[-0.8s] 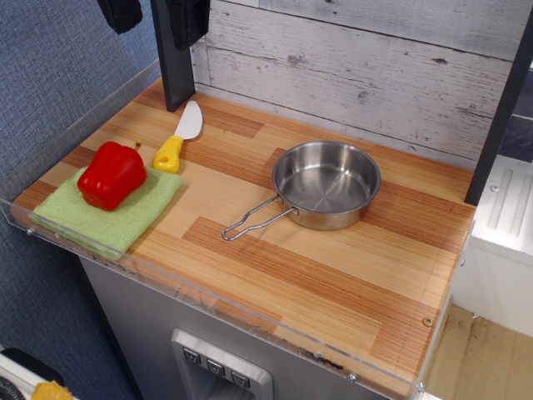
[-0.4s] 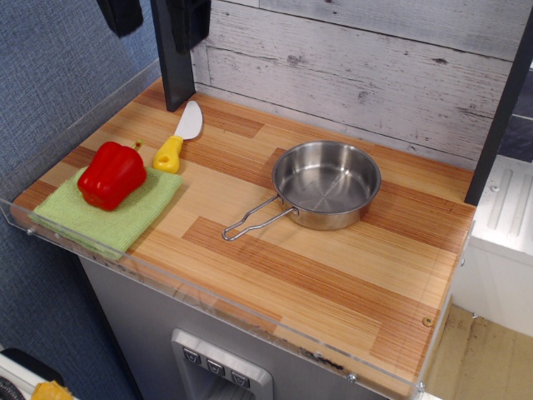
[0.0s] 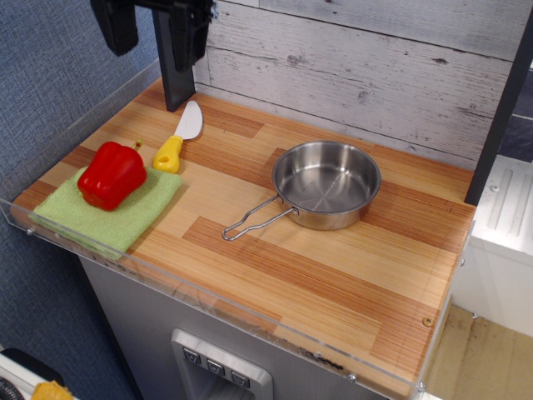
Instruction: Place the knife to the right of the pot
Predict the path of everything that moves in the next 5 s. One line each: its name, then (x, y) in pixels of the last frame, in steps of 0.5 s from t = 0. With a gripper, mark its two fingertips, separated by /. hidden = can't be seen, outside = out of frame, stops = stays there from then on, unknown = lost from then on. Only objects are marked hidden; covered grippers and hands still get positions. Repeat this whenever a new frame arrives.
toy knife with yellow handle: (178, 138) (178, 138) (178, 138) (178, 138) (177, 138) (175, 138) (173, 138) (170, 119) (196, 74) (270, 129) (318, 187)
black robot gripper: (122, 53)/(186, 68) (127, 77)/(188, 89) (133, 101)/(190, 109) (138, 124)/(193, 130) (141, 136)/(189, 141) (143, 145)/(184, 150) (145, 154)/(179, 158) (143, 135)/(175, 141) (165, 91)/(201, 97) (228, 150)/(266, 161) (269, 212)/(306, 227)

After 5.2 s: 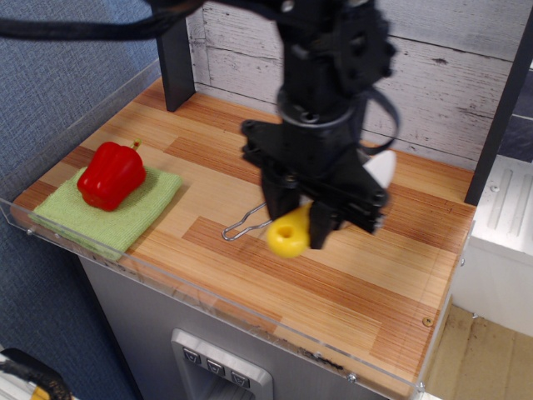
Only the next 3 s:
toy knife with yellow handle: (331, 204) (315, 247) (334, 266) stops
black robot gripper: (281, 231)/(317, 247) (270, 266)/(302, 287) (288, 281)/(319, 302) (264, 252)/(314, 282) (200, 132)/(272, 150) (145, 35)/(217, 40) (174, 61)/(232, 63)

